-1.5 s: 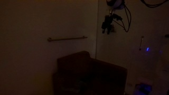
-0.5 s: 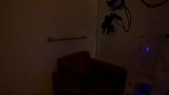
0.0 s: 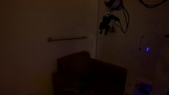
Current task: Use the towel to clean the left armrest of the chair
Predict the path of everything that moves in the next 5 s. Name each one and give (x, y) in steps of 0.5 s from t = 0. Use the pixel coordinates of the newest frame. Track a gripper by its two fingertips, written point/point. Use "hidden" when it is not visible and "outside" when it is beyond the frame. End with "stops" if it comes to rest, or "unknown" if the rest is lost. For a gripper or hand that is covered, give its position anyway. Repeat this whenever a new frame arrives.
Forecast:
gripper: (106, 35)/(101, 34) (92, 41)/(87, 40) (81, 47)/(75, 44) (81, 48)/(74, 45) (77, 66)/(70, 67) (80, 76)/(74, 81) (79, 76)/(74, 81) (76, 78)/(71, 84) (78, 84)/(73, 90) (79, 86)/(76, 90) (77, 84)/(76, 86)

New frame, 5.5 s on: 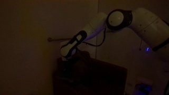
dark green towel: (67, 79) (66, 80) (66, 82) (71, 86) (77, 90) (80, 88) (73, 80) (71, 79) (70, 79) (70, 80) (75, 84)
gripper: (70, 76)/(69, 77) (70, 80)/(69, 81) (71, 81)/(70, 81) (75, 86)/(74, 87) (83, 93)/(82, 94) (86, 89)/(85, 91) (76, 79)/(75, 80) (74, 79)/(73, 79) (73, 77)/(72, 78) (71, 79)/(70, 80) (77, 85)/(76, 86)

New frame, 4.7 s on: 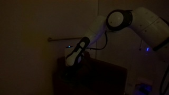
dark green towel: (70, 80) (78, 86) (77, 82) (75, 77) (73, 71) (64, 72) (61, 79) (65, 85) (77, 90) (80, 89) (69, 73)
gripper: (72, 80)/(71, 81) (81, 87)/(80, 88) (89, 90)/(88, 91) (88, 89)/(87, 90) (77, 68)/(76, 69) (69, 71)/(68, 72) (66, 82)/(65, 84) (70, 85)/(69, 86) (83, 90)/(81, 91) (86, 92)/(85, 93) (74, 69)/(73, 70)

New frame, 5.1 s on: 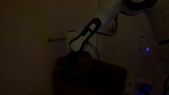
dark green towel: (67, 70) (57, 75) (54, 87) (66, 89) (76, 90) (75, 81) (71, 77) (65, 76) (64, 80) (73, 91) (83, 92)
gripper: (72, 68)/(71, 69) (61, 76)/(60, 77) (60, 90)/(59, 90) outside (82, 94)/(80, 94) (82, 81)/(81, 81) (76, 65)/(74, 66) (69, 68)/(67, 68) (66, 83)/(65, 84) outside (87, 94)/outside

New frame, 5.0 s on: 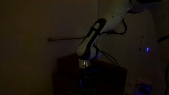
dark green towel: (83, 92) (77, 80) (70, 71) (64, 68) (61, 79) (68, 92) (79, 89) (80, 76) (69, 63) (71, 76) (73, 88)
gripper: (87, 94)/outside (81, 76)/(80, 76) (74, 63)/(73, 63) (67, 65)/(66, 66) (63, 82)/(61, 82) outside outside (85, 70)/(84, 70) (75, 61)/(73, 61) (69, 83)/(68, 84) outside

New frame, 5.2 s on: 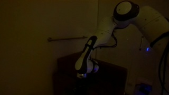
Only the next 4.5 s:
dark green towel: (74, 93) (84, 90) (88, 81) (80, 70) (74, 80) (74, 84) stops
gripper: outside (89, 94)/(88, 94) (91, 76)/(90, 77) (81, 66)/(80, 66) (74, 78)/(73, 79) (75, 86)/(74, 87) (74, 86)/(70, 87) (75, 82)/(67, 84) (73, 70)/(66, 72) (77, 68)/(71, 72)

